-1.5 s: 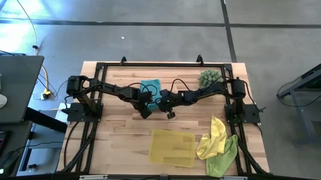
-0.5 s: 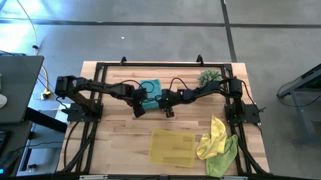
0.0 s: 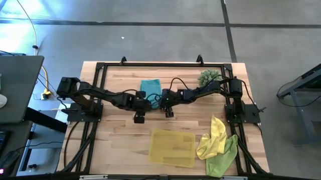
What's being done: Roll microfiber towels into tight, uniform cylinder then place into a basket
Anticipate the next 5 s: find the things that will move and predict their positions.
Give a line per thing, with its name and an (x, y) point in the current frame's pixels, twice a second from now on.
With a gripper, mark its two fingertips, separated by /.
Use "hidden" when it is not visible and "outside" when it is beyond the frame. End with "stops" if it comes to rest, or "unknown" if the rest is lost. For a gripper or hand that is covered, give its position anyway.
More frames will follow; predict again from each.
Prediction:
teal microfiber towel: (151, 94) (152, 95) (152, 96) (154, 98) (156, 101) (155, 98) stops
robot's left gripper: (147, 106)/(147, 110) (144, 106)/(144, 110) (144, 108)/(144, 108) (147, 111)/(147, 112) (151, 115)/(151, 115) (147, 110)/(147, 110) stops
robot's right gripper: (161, 109)/(160, 104) (161, 109)/(160, 104) (162, 110)/(161, 105) (165, 110)/(165, 110) (167, 114)/(167, 114) (165, 107)/(165, 106) (166, 112)/(165, 109) (162, 111)/(160, 108) (161, 107)/(160, 103) (165, 105)/(164, 101) (164, 106)/(163, 102)

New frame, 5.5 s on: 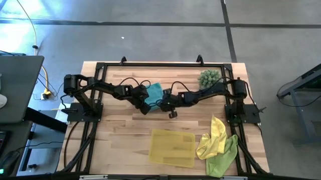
robot's right gripper: (163, 105)/(162, 102) (164, 107)/(163, 103) (165, 106)/(165, 106) (165, 107)/(165, 107) (165, 107)/(165, 107) (165, 107)/(165, 107) (164, 108)/(165, 106) (167, 109)/(166, 106) (162, 112)/(161, 109) (163, 113)/(161, 108) (163, 111)/(162, 107)

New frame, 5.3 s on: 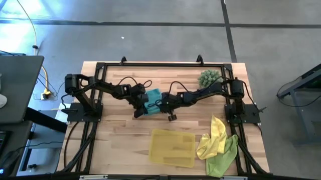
teal microfiber towel: (153, 102) (155, 101) (158, 100) (159, 99) (160, 98) (159, 100) (159, 106) (159, 103) (158, 101) stops
robot's left gripper: (147, 114)/(147, 114) (145, 112)/(145, 114) (149, 108)/(148, 112) (151, 107)/(151, 111) (152, 104)/(151, 107) (150, 112)/(150, 112) (149, 113)/(149, 113) (150, 111)/(150, 111) stops
robot's right gripper: (163, 109)/(163, 108) (164, 111)/(164, 110) (165, 109)/(165, 109) (166, 108)/(166, 108) (166, 108)/(166, 108) (165, 107)/(164, 104) (164, 112)/(163, 108) (166, 114)/(165, 110) (167, 110)/(166, 107) (168, 107)/(167, 103) (166, 106)/(166, 102)

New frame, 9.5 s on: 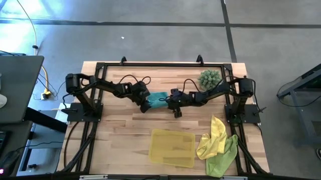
robot's right gripper: (167, 107)/(166, 101) (167, 104)/(167, 103) (168, 107)/(168, 107) (169, 107)/(169, 107) (170, 107)/(170, 107) (170, 107)/(170, 107) (169, 107)/(169, 106) (169, 108)/(167, 103) (166, 107)/(165, 102) (167, 104)/(166, 100) (167, 103)/(167, 101)

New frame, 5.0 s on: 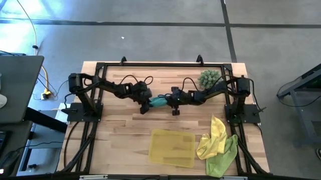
robot's left gripper: (152, 105)/(152, 107) (149, 95)/(149, 100) (156, 99)/(155, 104) (157, 101)/(157, 107) (156, 104)/(156, 106) (156, 104)/(156, 105) (156, 104)/(156, 105) (156, 102)/(156, 104) (156, 97)/(156, 101) (160, 99)/(160, 103) (159, 99)/(159, 103)

